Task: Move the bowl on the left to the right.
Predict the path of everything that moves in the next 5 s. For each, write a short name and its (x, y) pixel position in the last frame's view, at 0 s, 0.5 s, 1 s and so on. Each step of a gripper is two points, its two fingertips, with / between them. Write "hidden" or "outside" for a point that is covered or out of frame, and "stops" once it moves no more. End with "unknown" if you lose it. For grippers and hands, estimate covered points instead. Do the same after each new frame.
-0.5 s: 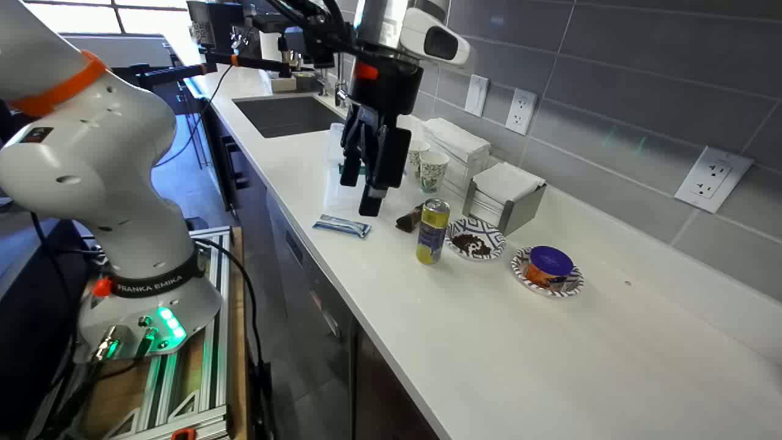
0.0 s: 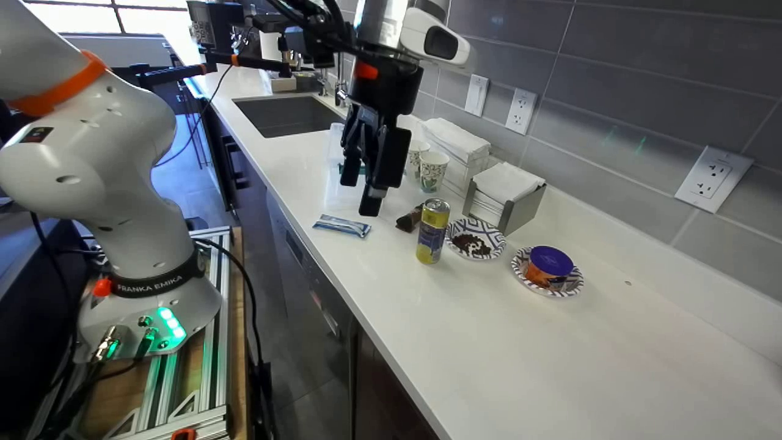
blue patterned paper bowl with coffee beans: (475, 240) (475, 240) (475, 240) (475, 240) (475, 240) (475, 240) (475, 240) (475, 240) (476, 240) (482, 235) (509, 236)
gripper: (368, 215)/(348, 188) (370, 216)/(350, 188) (443, 231)/(423, 200) (470, 235)/(454, 204) (474, 251)/(463, 219) (481, 263)/(474, 239) (480, 261)/(475, 238) (481, 260)/(479, 251) (487, 259)/(486, 257) (485, 250)/(485, 248) (511, 254)/(511, 252)

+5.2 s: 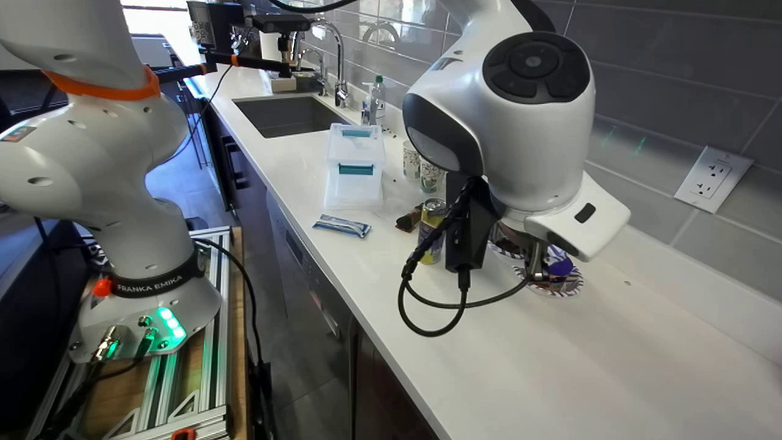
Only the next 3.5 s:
blue patterned paper bowl with coffee beans: (527, 238) (532, 245) (575, 283) (612, 320) (617, 340) (613, 348) stops
gripper: (530, 263)/(529, 261) (537, 270)/(537, 269) (570, 306)/(570, 305) (593, 341)/(594, 340) (596, 365)/(597, 364) (601, 372)/(607, 358) (624, 350)/(623, 298) (553, 235)/(539, 187)

